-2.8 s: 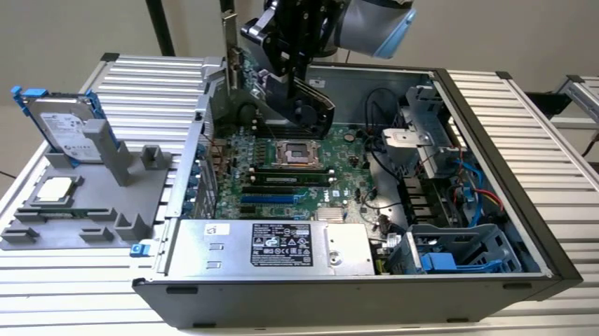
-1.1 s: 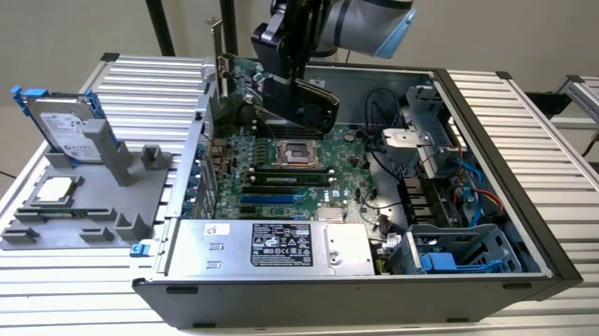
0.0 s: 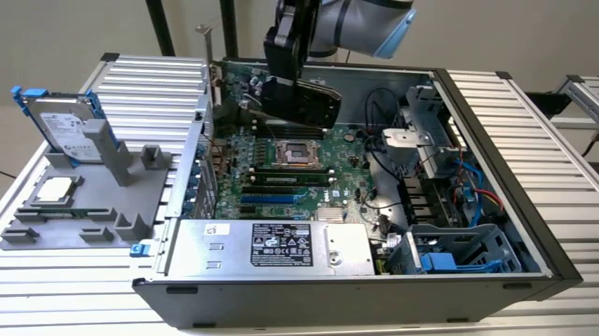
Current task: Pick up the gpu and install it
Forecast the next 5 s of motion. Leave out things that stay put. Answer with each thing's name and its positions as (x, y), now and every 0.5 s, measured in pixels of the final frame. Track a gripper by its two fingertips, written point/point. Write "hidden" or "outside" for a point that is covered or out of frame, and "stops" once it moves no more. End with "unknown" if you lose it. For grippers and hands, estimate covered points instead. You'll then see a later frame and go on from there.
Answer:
graphics card with black fan: (272, 93) (272, 94) (271, 95) (271, 96) (271, 97) (271, 99) (271, 101) (272, 102) (272, 104) stops

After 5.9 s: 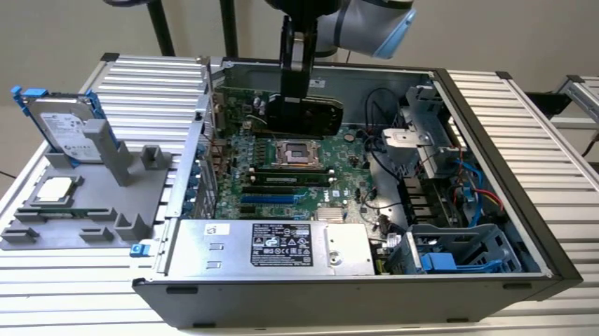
graphics card with black fan: (273, 111) (274, 113) (275, 115) (277, 118) (278, 120) (278, 122) (278, 123) (278, 125) stops
gripper: (295, 109)/(295, 109) (295, 112)/(295, 112) (296, 114)/(296, 114) (297, 116)/(297, 116) (298, 118)/(298, 118) (298, 119)/(298, 119) (298, 122)/(298, 122) (298, 123)/(298, 123) (298, 125)/(298, 125) stops

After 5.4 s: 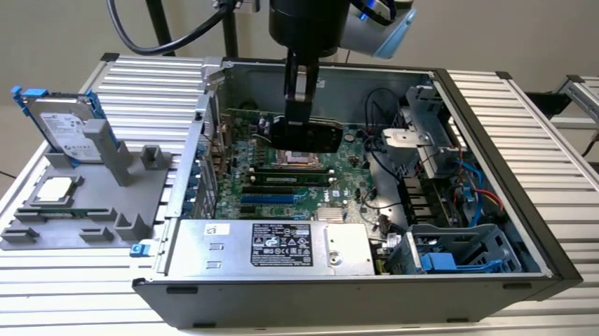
graphics card with black fan: (279, 131) (278, 132) (278, 134) (278, 135) (277, 137) (277, 138) (277, 140) (277, 141) stops
gripper: (297, 129)/(297, 129) (297, 131)/(297, 131) (297, 132)/(297, 132) (297, 134)/(297, 134) (297, 135)/(297, 135) (297, 137)/(297, 137) (296, 138)/(296, 138) (296, 140)/(296, 140) stops

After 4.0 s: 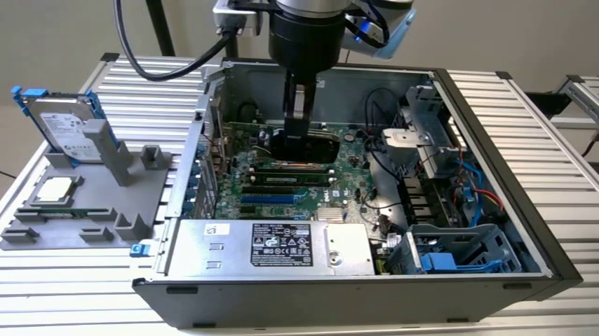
graphics card with black fan: (276, 143) (276, 144) (276, 146) (276, 147) (276, 149) (276, 150) (276, 151) (276, 153) stops
gripper: (296, 141)/(296, 141) (296, 142)/(296, 142) (296, 144)/(296, 144) (296, 145)/(296, 145) (296, 147)/(296, 147) (295, 148)/(295, 148) (295, 149)/(295, 149) (295, 150)/(295, 150) stops

